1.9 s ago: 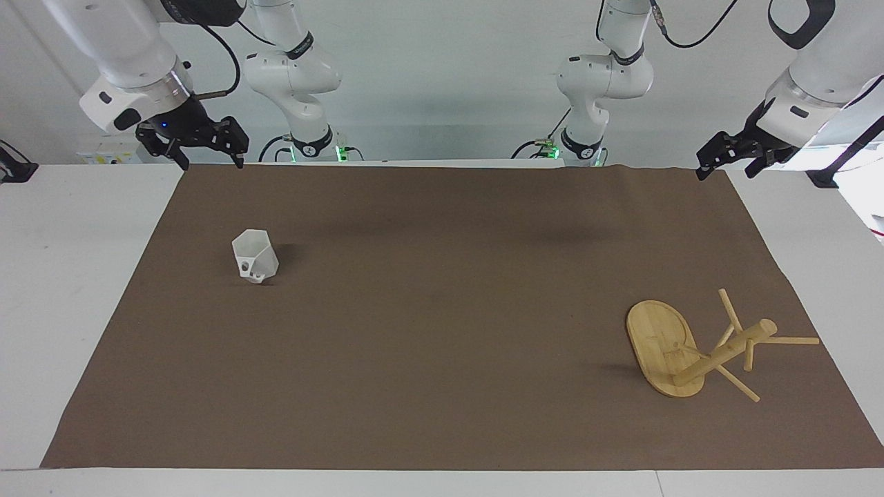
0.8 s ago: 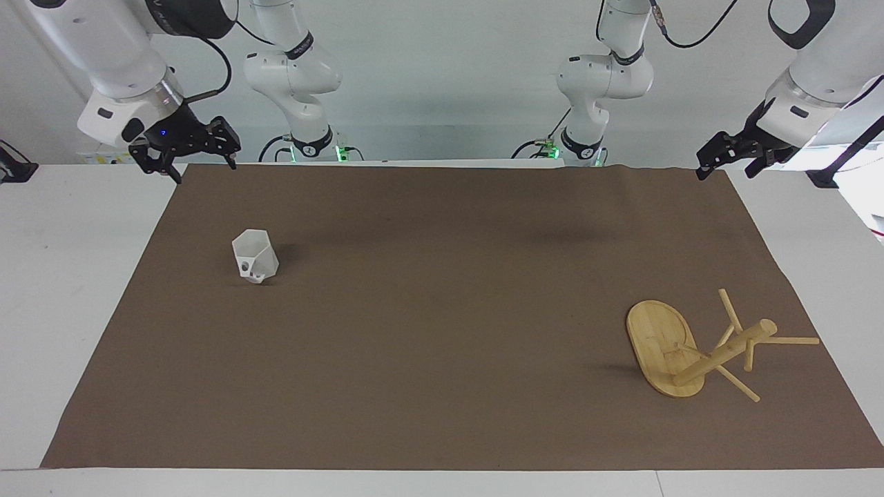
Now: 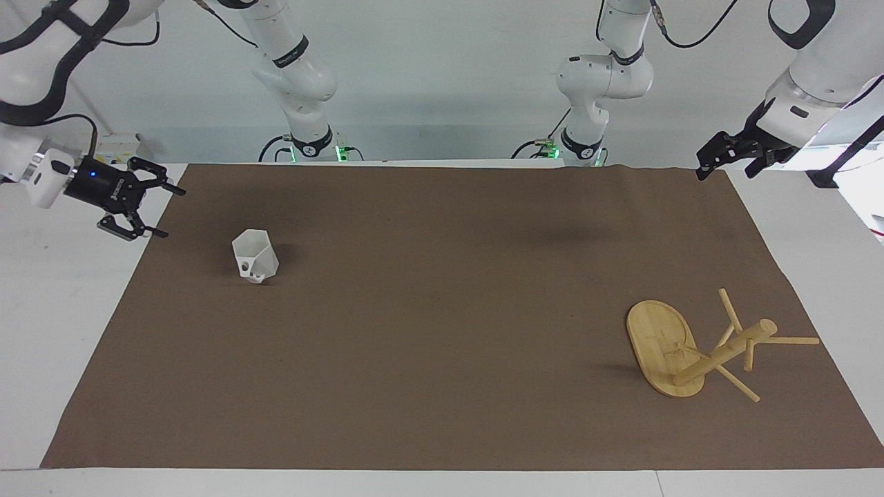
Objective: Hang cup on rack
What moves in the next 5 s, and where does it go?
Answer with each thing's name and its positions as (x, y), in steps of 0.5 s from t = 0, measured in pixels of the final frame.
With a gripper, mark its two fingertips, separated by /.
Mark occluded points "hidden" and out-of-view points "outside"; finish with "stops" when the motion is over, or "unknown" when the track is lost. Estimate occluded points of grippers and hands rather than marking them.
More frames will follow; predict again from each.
white faceted cup: (254, 255) (254, 255) (254, 255) (254, 255) (256, 257) (257, 255) (261, 254) (286, 259) (413, 272) (474, 262) (519, 253)
robot's left gripper: (704, 174)/(751, 170) (704, 174)/(751, 170) (704, 174)/(751, 170) (704, 174)/(751, 170) (704, 174)/(751, 170) (704, 174)/(751, 170) (704, 174)/(750, 170) (704, 174)/(751, 170) (677, 190)/(722, 186) (612, 214)/(654, 204) (572, 224)/(611, 212)
robot's right gripper: (168, 236)/(184, 197) (203, 255)/(213, 224) (234, 269)/(243, 239) (240, 272)/(249, 242) (250, 274)/(259, 244) (258, 271)/(265, 240) (270, 268)/(275, 242) (298, 275)/(302, 248) (423, 292)/(425, 260) (497, 285)/(499, 254) (527, 271)/(528, 242)

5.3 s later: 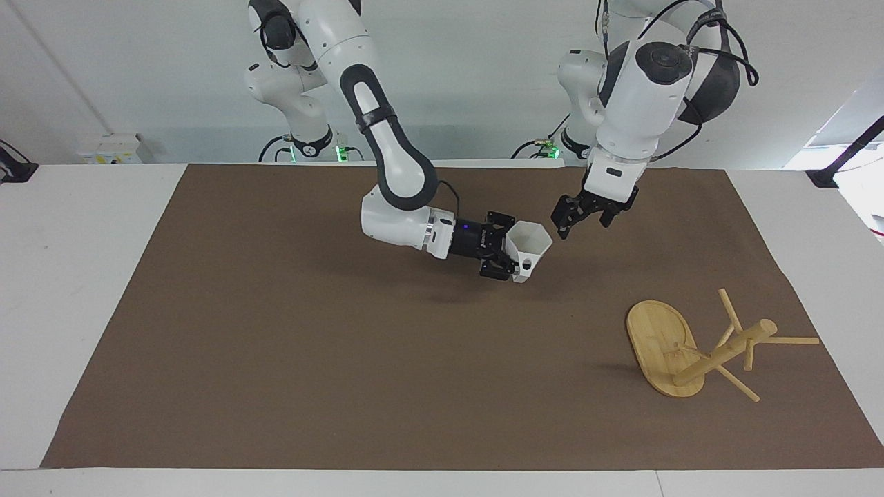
white faceted cup: (528, 248) (532, 248) (532, 249) (531, 251) (551, 275) (577, 304) (612, 307) (636, 326) (646, 337) (651, 339) (659, 341)
robot's left gripper: (565, 236)/(604, 224) (543, 242)/(576, 230) (546, 239)/(557, 235) (548, 240)/(550, 240) (553, 260)/(555, 260) (589, 287)/(590, 286) (619, 288)/(620, 288) (642, 305)/(643, 304) (656, 318)/(657, 317) (654, 317)/(654, 317) (665, 318)/(665, 317)
robot's right gripper: (534, 267)/(535, 238) (538, 266)/(539, 237) (538, 266)/(540, 237) (537, 268)/(539, 238) (513, 285)/(518, 248) (414, 307)/(415, 270) (314, 301)/(315, 265) (240, 262)/(252, 221) (228, 228)/(257, 191) (183, 175)/(233, 161) (195, 159)/(246, 158)

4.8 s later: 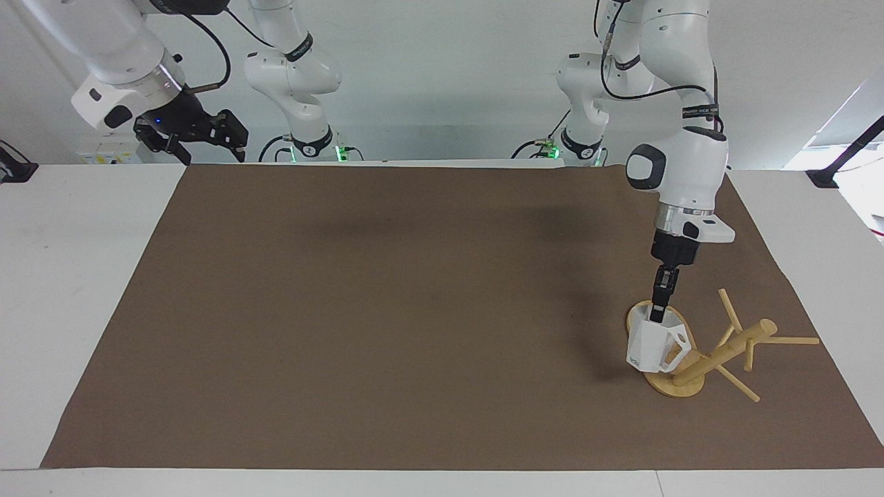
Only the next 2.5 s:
white faceted cup: (656, 340) (666, 345) (679, 366) stops
robot's left gripper: (660, 318)/(660, 317) (672, 318)/(672, 317) (660, 318)/(664, 303) (647, 273)/(671, 255) (690, 216)/(731, 208) (699, 176)/(745, 172)

